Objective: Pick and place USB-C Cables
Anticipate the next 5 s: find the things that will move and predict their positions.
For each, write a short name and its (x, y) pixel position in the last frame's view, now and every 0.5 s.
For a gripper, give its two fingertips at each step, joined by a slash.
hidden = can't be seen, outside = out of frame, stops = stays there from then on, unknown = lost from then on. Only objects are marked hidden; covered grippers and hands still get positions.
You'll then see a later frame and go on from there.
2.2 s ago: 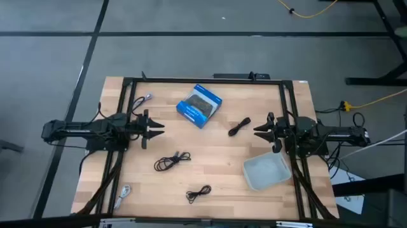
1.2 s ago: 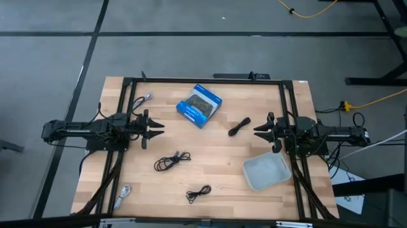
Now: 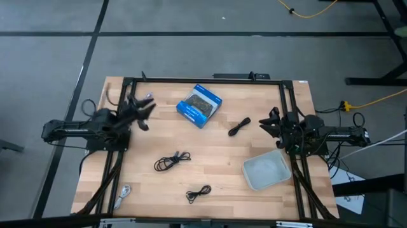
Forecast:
lavender bundled cable: (144, 99) (144, 99) (144, 99) (144, 99) (144, 99) (145, 100) (148, 102) (151, 105) hidden (231, 129) (244, 135)
robot's left gripper: (154, 98)/(156, 103) (142, 82)/(146, 86) (143, 91)/(147, 93) (144, 98)/(147, 101) (144, 100)/(147, 103) (143, 97)/(146, 100) (147, 102)/(150, 105) (159, 102)/(159, 103) (205, 103)/(205, 103) (241, 135)/(241, 135) (252, 135)/(252, 136)
robot's right gripper: (260, 125)/(259, 121) (261, 125)/(260, 121) (260, 126)/(259, 122) (259, 127)/(258, 123) (258, 128)/(257, 124) (257, 128)/(256, 125) (257, 131)/(256, 127) (257, 131)/(256, 127) (259, 117)/(259, 114) (264, 115)/(263, 112) (265, 139)/(263, 134)

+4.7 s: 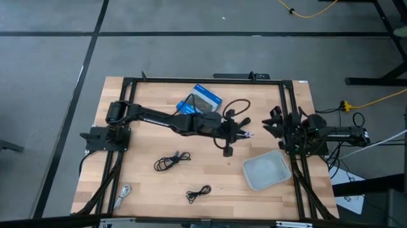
lavender bundled cable: (243, 134) (245, 135) (245, 135) (245, 135) (247, 136) (250, 138) (251, 138) (252, 136) (253, 141) (255, 150) (258, 159)
robot's left gripper: (250, 135)/(250, 136) (252, 137)/(252, 137) (252, 137)/(252, 137) (252, 136)/(252, 136) (254, 136)/(254, 137) (257, 139)/(257, 140) (258, 139)/(258, 140) (258, 135)/(258, 138) (249, 127)/(249, 132) (233, 121)/(234, 126) (229, 117)/(230, 122)
robot's right gripper: (263, 127)/(262, 123) (265, 141)/(263, 136) (267, 146)/(262, 137) (264, 145)/(258, 133) (259, 145)/(255, 134) (257, 143)/(253, 132) (255, 140)/(253, 133) (255, 136)/(254, 136) (256, 139)/(256, 139) (257, 154)/(256, 154) (270, 158)/(270, 158)

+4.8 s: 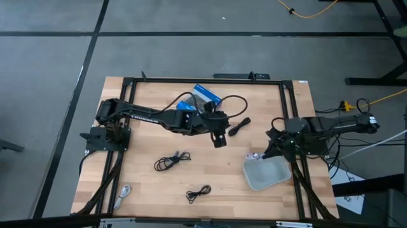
lavender bundled cable: (256, 156) (261, 164) (263, 170) (264, 174) (267, 177) (265, 176) stops
robot's left gripper: (229, 119)/(231, 123) (225, 118)/(227, 123) (222, 117)/(223, 122) (222, 116)/(223, 120) (222, 116)/(223, 120) (220, 116)/(221, 120) (200, 117)/(200, 122) (177, 130)/(177, 135) (167, 128)/(168, 133) (171, 126)/(173, 130) (173, 127)/(173, 131)
robot's right gripper: (264, 158)/(264, 158) (273, 163)/(273, 163) (273, 173)/(273, 173) (273, 173)/(273, 173) (273, 174)/(273, 172) (269, 170)/(269, 169) (261, 171)/(260, 170) (250, 154)/(250, 153) (246, 144)/(246, 142) (244, 139)/(244, 137) (241, 128)/(241, 125)

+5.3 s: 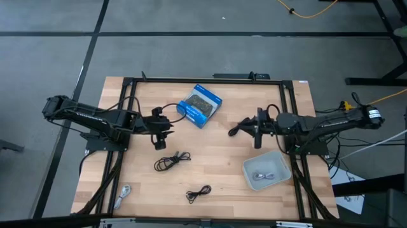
tightly bundled black cable: (240, 127) (240, 127) (240, 127) (240, 127) (240, 127) (240, 127) (240, 127) (240, 127) (239, 127) (238, 128) (247, 131)
robot's right gripper: (237, 126)/(238, 124) (234, 122)/(234, 119) (243, 153)/(241, 151) (236, 142)/(235, 140) (235, 139)/(235, 136) (234, 131)/(234, 125) (236, 128)/(237, 123) (240, 130)/(239, 125) (240, 128)/(240, 123) (240, 128)/(240, 127) (246, 130)/(246, 128)

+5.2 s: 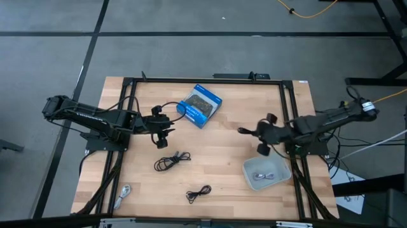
tightly bundled black cable: (252, 132) (262, 151) (263, 163) (263, 174) stops
robot's left gripper: (175, 124)/(176, 129) (175, 124)/(176, 129) (175, 124)/(176, 129) (175, 124)/(176, 129) (175, 124)/(176, 129) (175, 124)/(176, 128) (181, 124)/(182, 128) (179, 153)/(177, 157) (159, 176)/(158, 180) (132, 182)/(133, 186) (121, 197)/(123, 200)
robot's right gripper: (253, 135)/(254, 134) (264, 152)/(264, 151) (268, 162)/(268, 160) (266, 164)/(267, 159) (254, 142)/(256, 137) (254, 127)/(257, 123) (252, 127)/(256, 123) (252, 129)/(255, 124) (251, 132)/(254, 127) stops

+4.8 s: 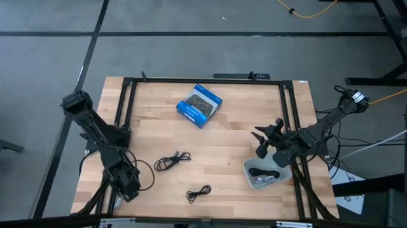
white bundled cable: (122, 196) (122, 196) (123, 196) (128, 197) hidden hidden hidden hidden (229, 144) (233, 146) (235, 145)
large loosely coiled black cable: (172, 161) (172, 161) (173, 160) (176, 160) (188, 158) stops
robot's left gripper: (117, 193)/(120, 196) (119, 196)/(122, 199) (124, 193)/(127, 196) (133, 195)/(133, 195) (166, 180)/(166, 180) (213, 155)/(213, 155) (234, 150)/(234, 150) (234, 149)/(234, 149) (237, 144)/(237, 144) (243, 146)/(243, 146) (243, 146)/(243, 149)
robot's right gripper: (252, 133)/(255, 128) (252, 132)/(255, 128) (252, 132)/(255, 128) (252, 132)/(255, 128) (252, 132)/(255, 128) (251, 135)/(254, 130) (246, 148)/(248, 143) (243, 149)/(243, 143) (239, 153)/(239, 146) (238, 150)/(238, 143) (238, 147)/(238, 146)

